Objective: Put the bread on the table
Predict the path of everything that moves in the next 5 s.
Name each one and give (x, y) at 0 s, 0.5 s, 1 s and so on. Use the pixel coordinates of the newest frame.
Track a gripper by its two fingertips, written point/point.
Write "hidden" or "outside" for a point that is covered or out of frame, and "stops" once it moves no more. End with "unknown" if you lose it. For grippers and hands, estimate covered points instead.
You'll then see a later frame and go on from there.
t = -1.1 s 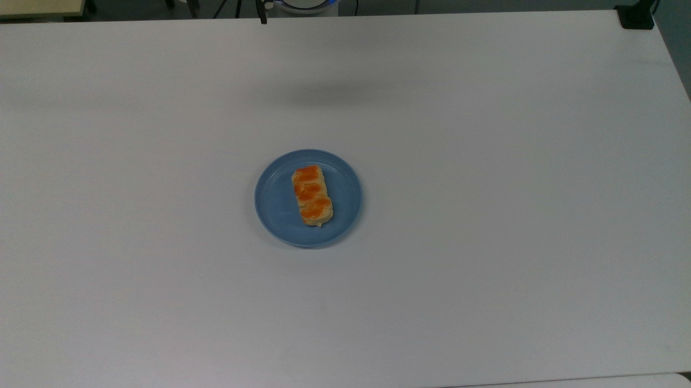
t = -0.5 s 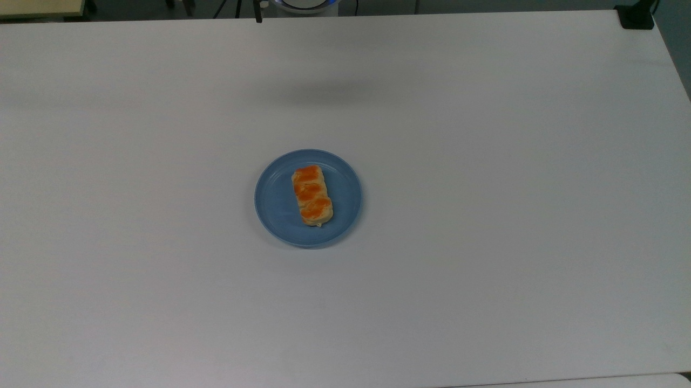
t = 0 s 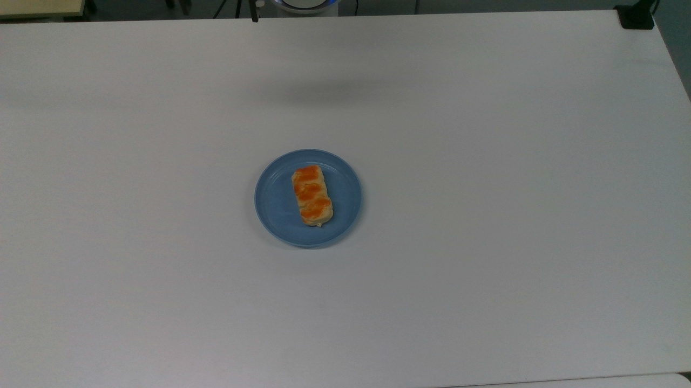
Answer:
golden bread roll: (312, 195) (312, 195) (312, 195) (312, 195) (312, 195) (312, 195) (312, 195) (309, 195) (297, 195) (208, 181) (195, 186)
gripper: (191, 13)/(252, 19) (193, 17)/(254, 21) (202, 85)/(260, 90) (212, 134)/(266, 139) (228, 173)/(278, 175) (265, 183)/(314, 183) (291, 192)/(337, 190) (300, 200)/(327, 199) (292, 198)/(306, 197) (205, 185)/(220, 185) (190, 187)/(206, 187)

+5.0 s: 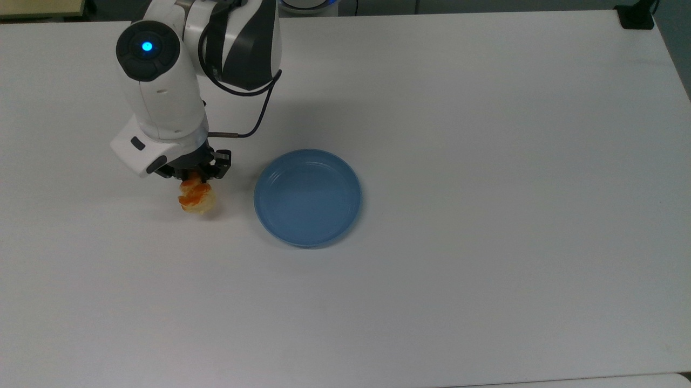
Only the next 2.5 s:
golden bread roll: (195, 184) (191, 200) stops
gripper: (190, 187)/(205, 187) (183, 205)/(201, 205) (164, 203)/(214, 205) (201, 158)/(257, 162) (252, 79)/(312, 84) (240, 35)/(301, 42)

